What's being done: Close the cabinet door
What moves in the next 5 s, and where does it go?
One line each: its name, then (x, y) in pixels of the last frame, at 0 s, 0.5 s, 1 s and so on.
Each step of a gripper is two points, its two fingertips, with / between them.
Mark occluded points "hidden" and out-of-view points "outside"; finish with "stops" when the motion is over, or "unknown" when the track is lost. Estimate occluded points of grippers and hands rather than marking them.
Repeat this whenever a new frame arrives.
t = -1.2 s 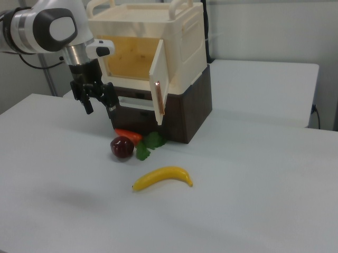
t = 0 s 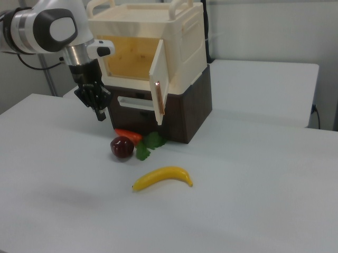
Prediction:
cream cabinet door with copper handle: (160, 80) (160, 80) (160, 80) (159, 80) (157, 81) (153, 80) (128, 71) (127, 66) (130, 63) (133, 60) (133, 60)
gripper: (103, 120)/(103, 120) (104, 109)/(104, 109) (114, 53)/(113, 53) (166, 36)/(166, 36) (187, 70)/(187, 70) (175, 85)/(175, 85) (131, 78)/(131, 77) (124, 57)/(124, 57) (124, 54)/(123, 54) (114, 80)/(114, 80) (99, 112)/(99, 112)

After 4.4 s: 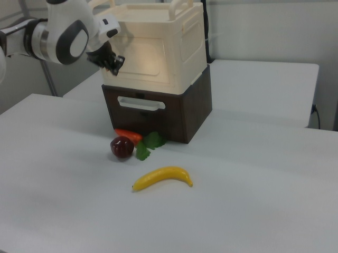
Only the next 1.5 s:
gripper: (117, 73)/(117, 73) (102, 108)/(102, 108) (94, 115)/(92, 115) (103, 115)/(82, 113)

